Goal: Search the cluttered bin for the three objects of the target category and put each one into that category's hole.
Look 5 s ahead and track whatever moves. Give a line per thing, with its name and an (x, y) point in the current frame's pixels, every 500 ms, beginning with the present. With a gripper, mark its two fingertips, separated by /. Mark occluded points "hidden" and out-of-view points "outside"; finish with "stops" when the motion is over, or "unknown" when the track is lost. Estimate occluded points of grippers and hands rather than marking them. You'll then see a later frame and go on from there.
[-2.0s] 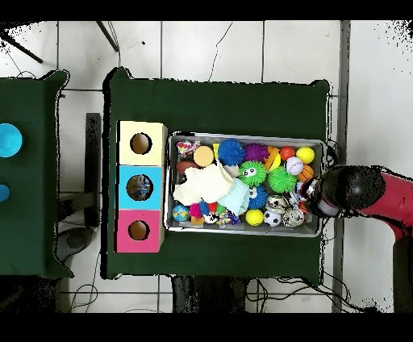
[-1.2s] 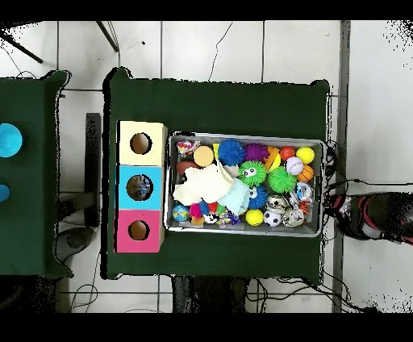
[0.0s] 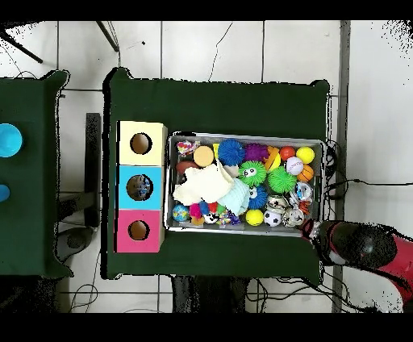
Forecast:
gripper: (303, 228)/(315, 233) (298, 231)/(309, 236) (301, 234)/(312, 239) (311, 246)/(322, 252) (325, 249)/(337, 257) (335, 251)/(345, 261) (350, 256)/(357, 268) (352, 261)/(356, 273) (326, 255)/(330, 267) (304, 254)/(309, 265) (293, 254)/(298, 265)

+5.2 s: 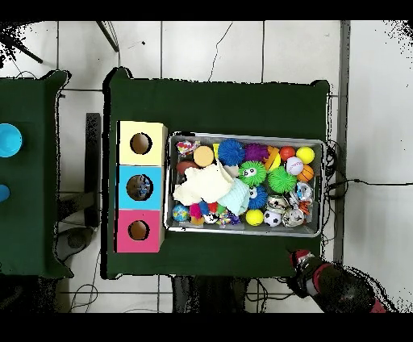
gripper: (291, 253)/(296, 264) (291, 248)/(296, 259) (307, 242)/(313, 252) (320, 233)/(327, 243) (315, 233)/(322, 243) (308, 234)/(315, 243) (306, 229)/(312, 238) (308, 226)/(314, 235) (319, 226)/(326, 236) (327, 222)/(334, 232) (323, 220)/(331, 230)

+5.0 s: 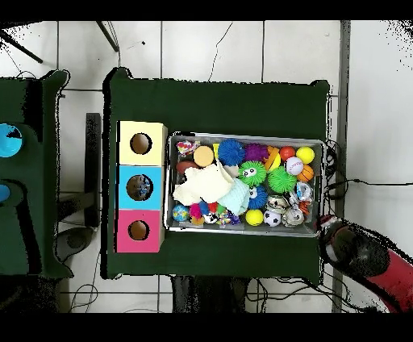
gripper: (323, 220)/(331, 230) (320, 216)/(328, 226) (315, 212)/(323, 222) (306, 207)/(315, 217) (309, 210)/(316, 219) (305, 213)/(312, 222) (309, 211)/(316, 220) (319, 206)/(327, 217) (312, 199)/(320, 208) (307, 193)/(315, 203) (302, 202)/(310, 211)

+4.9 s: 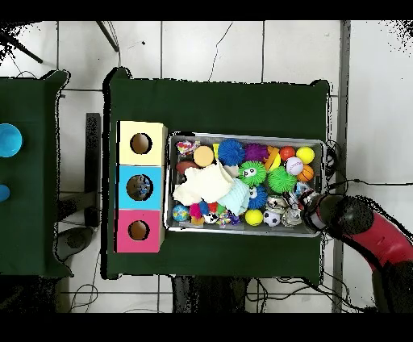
gripper: (303, 200)/(311, 209) (301, 203)/(308, 213) (303, 203)/(310, 212) (314, 197)/(322, 207) (319, 195)/(327, 205) (316, 194)/(325, 204) (311, 190)/(319, 200) (311, 187)/(319, 197) (315, 180)/(323, 190) (312, 181)/(320, 190) (308, 182)/(316, 192)

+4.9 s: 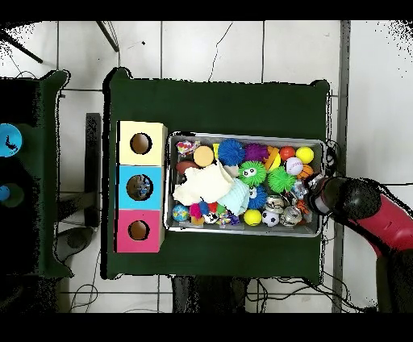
gripper: (308, 182)/(316, 192) (303, 182)/(310, 192) (294, 184)/(301, 193) (296, 184)/(302, 193) (296, 185)/(303, 194) (297, 186)/(304, 194) (300, 187)/(302, 188) (301, 187)/(301, 187) (302, 187)/(302, 187) (306, 187)/(306, 187) (314, 185)/(314, 185)

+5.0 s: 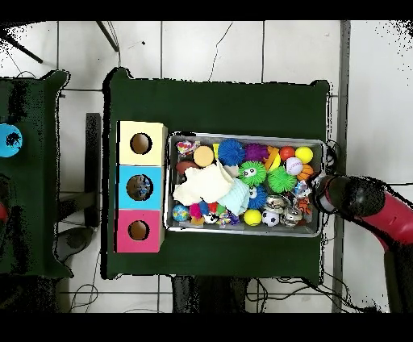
gripper: (314, 185)/(314, 185) (317, 184)/(317, 184) (312, 180)/(320, 189) (308, 184)/(317, 192) (304, 182)/(313, 191) (298, 182)/(305, 190) (296, 182)/(304, 190) (299, 181)/(307, 190) (306, 185)/(309, 188) (311, 186)/(314, 189) (316, 187)/(318, 189)

